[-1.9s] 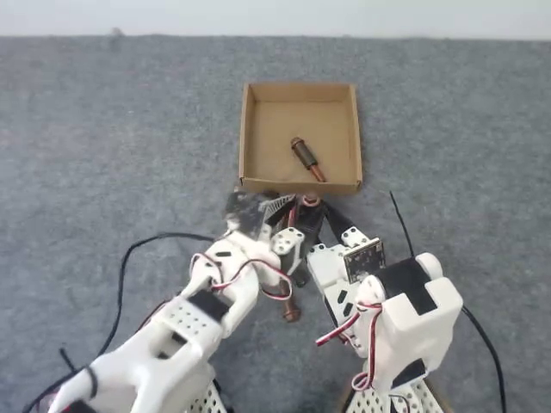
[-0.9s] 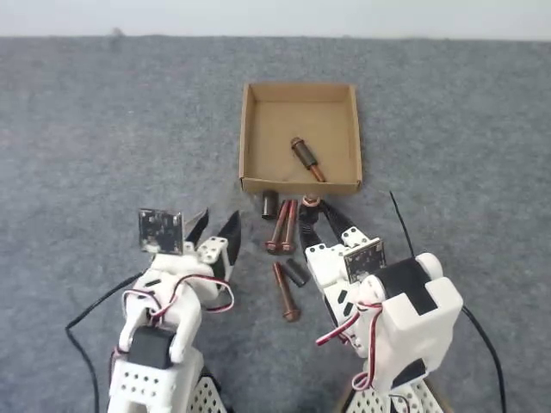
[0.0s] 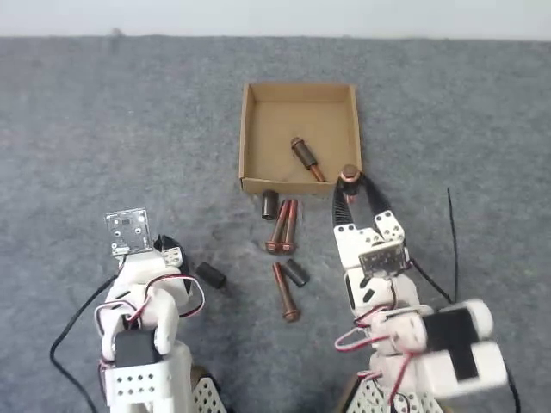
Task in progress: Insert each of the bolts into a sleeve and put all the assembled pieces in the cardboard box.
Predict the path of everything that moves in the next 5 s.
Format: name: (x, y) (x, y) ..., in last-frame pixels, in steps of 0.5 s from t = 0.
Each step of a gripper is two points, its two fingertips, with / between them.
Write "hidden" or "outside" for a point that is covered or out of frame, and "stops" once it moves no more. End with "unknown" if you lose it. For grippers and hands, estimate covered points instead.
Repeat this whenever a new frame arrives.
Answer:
copper bolt: (350, 182) (349, 163) hidden hidden hidden (320, 155) (319, 154) hidden hidden hidden hidden
black sleeve: (350, 185) (349, 166) hidden hidden hidden hidden hidden hidden hidden hidden hidden
right gripper: (341, 182)/(360, 177) (340, 166)/(359, 161) (339, 151)/(357, 146) (337, 138)/(354, 132) (320, 147)/(336, 139) (309, 153)/(326, 143) (304, 158)/(324, 148) (294, 168)/(316, 159) (284, 179)/(307, 171) (276, 188)/(300, 180) (269, 196)/(293, 189)

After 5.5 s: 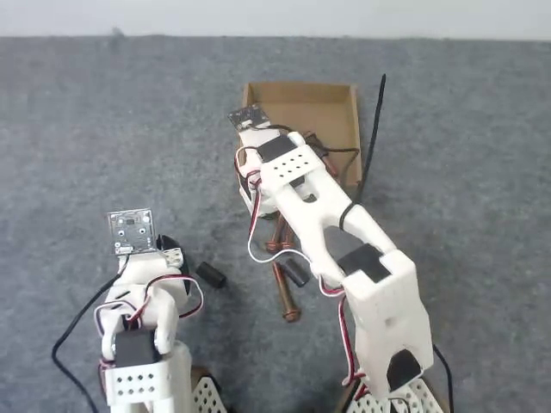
left gripper: (159, 235)/(164, 236) (159, 235)/(164, 236) (159, 235)/(164, 236) (159, 235)/(164, 236) (159, 235)/(164, 236) (159, 235)/(164, 236) (159, 235)/(164, 236) (159, 235)/(164, 236) (164, 221)/(169, 221) (170, 213)/(177, 212) (249, 236)/(266, 238)
right gripper: (261, 205)/(286, 197) (259, 202)/(284, 197) (260, 206)/(278, 202) (265, 211)/(281, 206) (293, 211)/(309, 207) (328, 217)/(344, 214) (368, 236)/(384, 235) (393, 249)/(410, 249) stops

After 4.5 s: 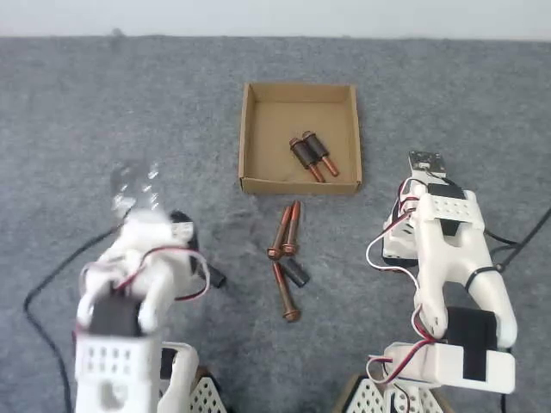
copper bolt: (281, 234) (281, 234) (281, 234) (279, 234) (271, 230) (238, 224) (226, 231) hidden hidden (206, 212) (201, 193)
copper bolt: (293, 229) (293, 229) hidden (307, 230) stops
left gripper: (170, 213)/(177, 212) (249, 236)/(266, 238) (271, 239)/(289, 242) (273, 235)/(289, 237) (265, 230)/(276, 233) (232, 222)/(242, 228) (222, 228)/(233, 233) (219, 229)/(229, 234) (209, 223)/(217, 231) (195, 208)/(199, 218) (189, 193)/(195, 183)

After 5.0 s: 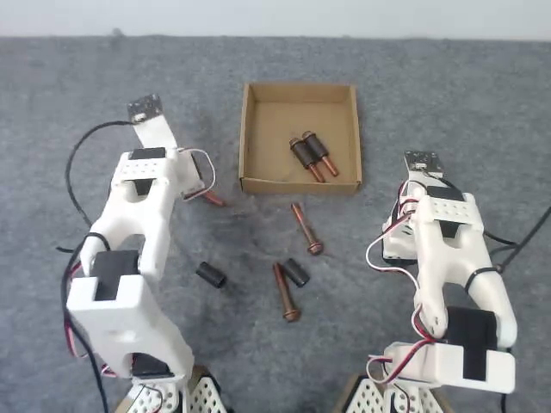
copper bolt: (201, 193) (199, 187) (198, 187) (197, 186) (197, 186) (192, 190) (189, 197) (185, 203) (177, 205) stops
left gripper: (189, 193)/(195, 183) (188, 188)/(197, 178) (186, 187)/(197, 176) (181, 185)/(196, 170) (176, 182)/(191, 167) (176, 183)/(187, 173) (178, 186)/(187, 180) (177, 188)/(188, 186) (171, 189)/(182, 188) stops
right gripper: (393, 249)/(410, 249) (393, 249)/(410, 249) (393, 250)/(410, 250) (393, 250)/(410, 250) (393, 250)/(410, 250) (393, 250)/(410, 250) (393, 250)/(410, 250) (393, 250)/(410, 250) (392, 239)/(408, 238) (382, 209)/(399, 206) (352, 166)/(368, 162)

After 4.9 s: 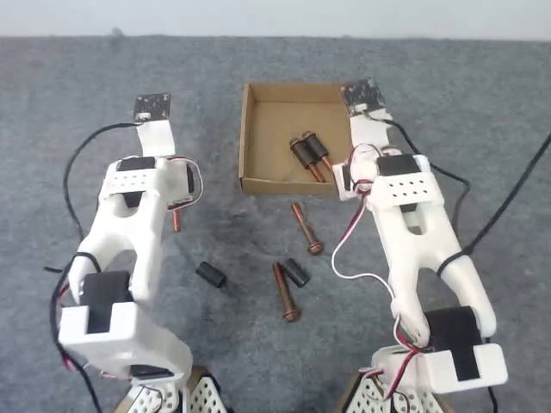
black sleeve: hidden hidden (329, 103) (321, 120) (319, 154) (313, 176) (305, 194) (300, 206) stops
copper bolt: (176, 205) (173, 205) (170, 206) (170, 204) (170, 203) (172, 203) (175, 203) (176, 203) hidden hidden (259, 142)
left gripper: (170, 188)/(181, 188) (166, 188)/(178, 188) (163, 188)/(175, 188) (163, 187)/(174, 186) (163, 187)/(174, 186) (165, 187)/(176, 186) (168, 187)/(179, 186) (178, 178)/(189, 178) (198, 157)/(209, 158) (227, 142)/(240, 143) (252, 138)/(266, 140)
right gripper: (355, 172)/(371, 169) (339, 142)/(356, 137) (323, 111)/(341, 106) (311, 123)/(330, 118) (310, 157)/(329, 151) (304, 179)/(323, 173) (296, 198)/(315, 191) (292, 209)/(310, 201) stops

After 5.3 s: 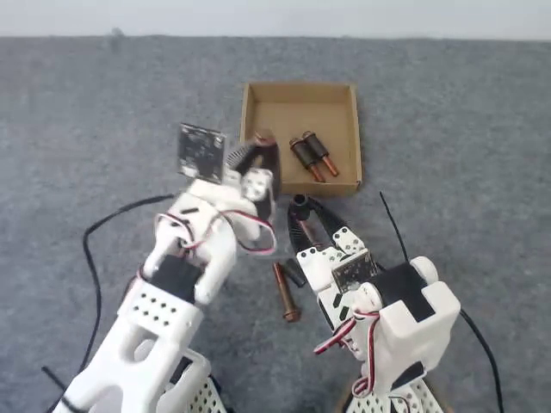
copper bolt: (264, 150) (290, 174) (283, 181) (281, 183) (282, 185) (282, 187) (280, 181) (275, 178) (264, 172) (272, 171) (281, 171)
left gripper: (257, 144)/(272, 146) (283, 168)/(297, 172) (276, 174)/(291, 178) (273, 176)/(289, 179) (274, 178)/(289, 181) (275, 180)/(290, 183) (272, 173)/(288, 177) (267, 169)/(284, 173) (255, 164)/(273, 168) (264, 164)/(282, 167) (274, 163)/(290, 167)

